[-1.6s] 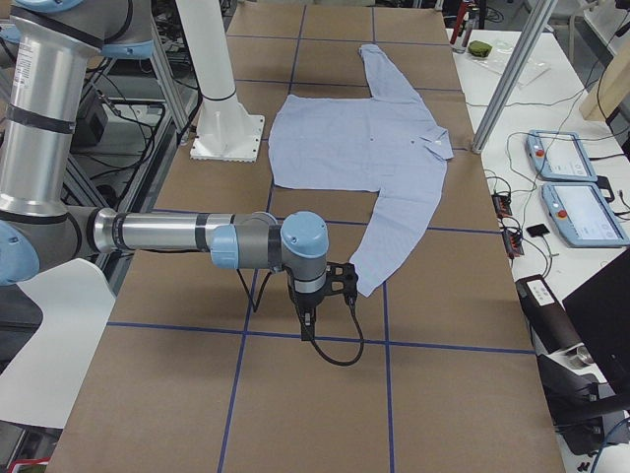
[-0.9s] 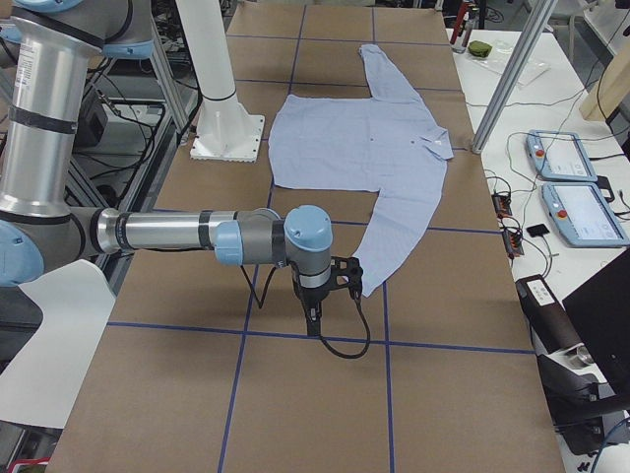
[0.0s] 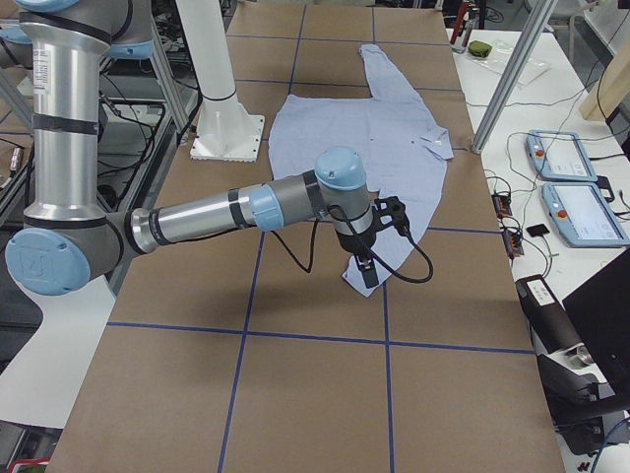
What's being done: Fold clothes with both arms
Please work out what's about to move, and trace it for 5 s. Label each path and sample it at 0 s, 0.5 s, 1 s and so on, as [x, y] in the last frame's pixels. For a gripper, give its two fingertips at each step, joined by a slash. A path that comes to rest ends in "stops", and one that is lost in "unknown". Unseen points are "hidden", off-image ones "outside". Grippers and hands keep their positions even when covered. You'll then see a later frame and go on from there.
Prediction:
light blue shirt: [370, 157] [370, 157] [370, 157] [370, 157] [370, 157] [370, 157] [370, 157] [369, 152] [367, 148] [365, 143] [362, 140]
robot's right gripper: [361, 254]/[372, 285] [370, 236]/[374, 266] [371, 237]/[368, 264] [364, 245]/[357, 269] [358, 257]/[352, 276] [356, 267]/[350, 283] [354, 271]/[349, 283] [353, 266]/[353, 268] [383, 210]/[383, 211] [405, 136]/[404, 138] [399, 112]/[399, 113]

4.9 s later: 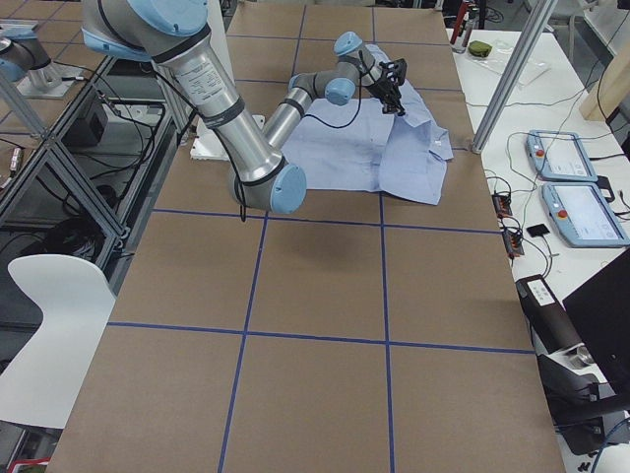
robot's left gripper: outside outside outside outside outside outside/[365, 7] [371, 9]/[363, 17] [364, 32]/[360, 39] [364, 40]/[360, 47] [371, 41]/[364, 47] [365, 41]/[358, 49]
robot's right gripper: [402, 113]/[401, 114] [392, 112]/[392, 113] [389, 111]/[388, 112] [388, 96]/[386, 103] [396, 94]/[392, 106] [408, 118]/[406, 133] [399, 152]/[401, 173] [385, 178]/[390, 202] [384, 181]/[389, 205] stops

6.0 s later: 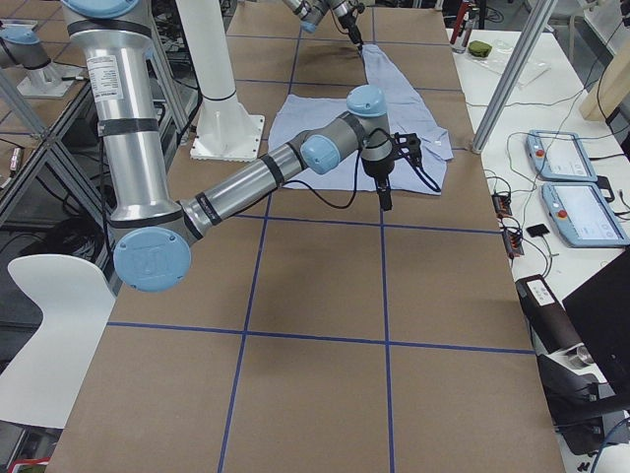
robot's left gripper: [363, 47]/[361, 50] [364, 49]/[363, 51] [367, 46]/[367, 46] [378, 38]/[378, 38] [393, 50]/[393, 50] [378, 89]/[378, 89] [373, 105]/[373, 106] [366, 121]/[366, 121] [357, 129]/[356, 133] [352, 118]/[345, 127] [346, 91]/[336, 99]
robot's right gripper: [383, 184]/[387, 209] [383, 185]/[387, 209] [383, 185]/[387, 210] [383, 186]/[387, 211] [382, 188]/[387, 213] [381, 190]/[385, 215] [381, 190]/[385, 215] [381, 191]/[385, 216] [381, 192]/[384, 217] [380, 185]/[382, 210] [362, 161]/[360, 185]

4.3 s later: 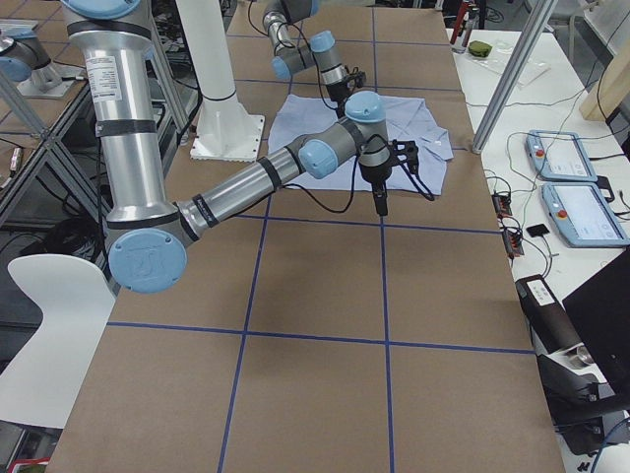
robot's left gripper: [354, 125]/[350, 133] [348, 104]/[338, 112] [341, 71]/[331, 79] [330, 64]/[325, 72] [304, 80]/[301, 89] [292, 89]/[292, 95] [291, 93]/[291, 97] [291, 94]/[291, 99] [291, 96]/[291, 100] stops
robot's right gripper: [381, 189]/[383, 214] [373, 172]/[372, 197] [335, 149]/[329, 171] [312, 146]/[306, 167] stops

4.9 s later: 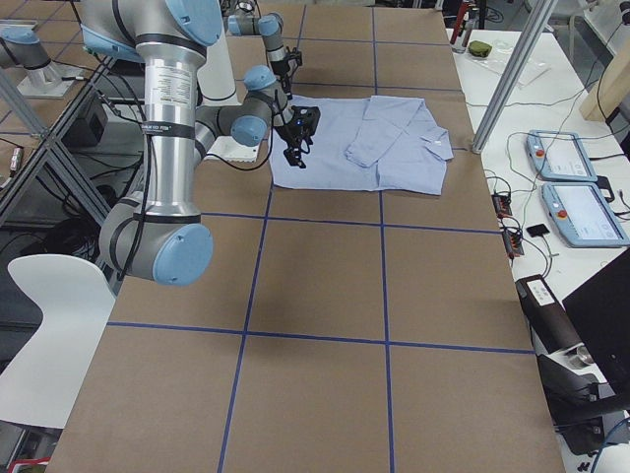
robot's right gripper: [311, 146]/[304, 167] [300, 149]/[292, 170] [287, 153]/[278, 173] [283, 163]/[276, 176] [284, 170]/[278, 182] [282, 176]/[276, 187] [279, 180]/[274, 189] [278, 177]/[273, 185] [277, 179]/[274, 186] [276, 184]/[275, 187] [278, 177]/[278, 177]

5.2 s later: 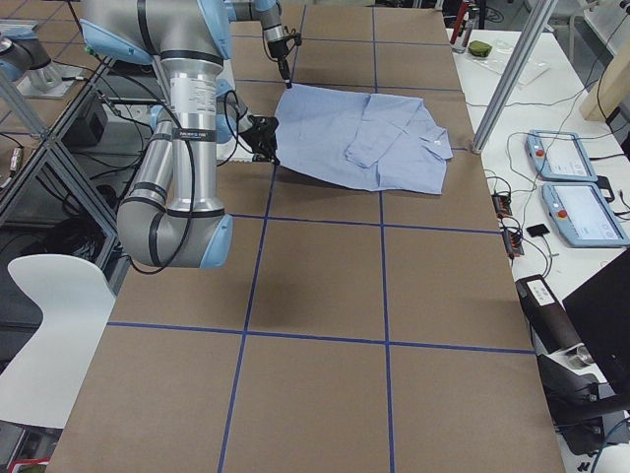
robot's left gripper: [290, 89]/[290, 89] [279, 45]/[279, 45] [306, 45]/[306, 46] [333, 63]/[333, 63] [355, 66]/[354, 66] [368, 85]/[368, 85] [374, 90]/[374, 90] [381, 83]/[381, 83] [383, 81]/[383, 81] [380, 75]/[375, 82] [363, 67]/[357, 76]
robot's right gripper: [278, 165]/[278, 165] [270, 127]/[270, 127] [286, 118]/[285, 118] [324, 123]/[323, 123] [364, 146]/[364, 146] [381, 159]/[381, 159] [390, 166]/[390, 166] [393, 167]/[393, 167] [395, 168]/[395, 169] [396, 149]/[393, 162] [392, 145]/[388, 163]

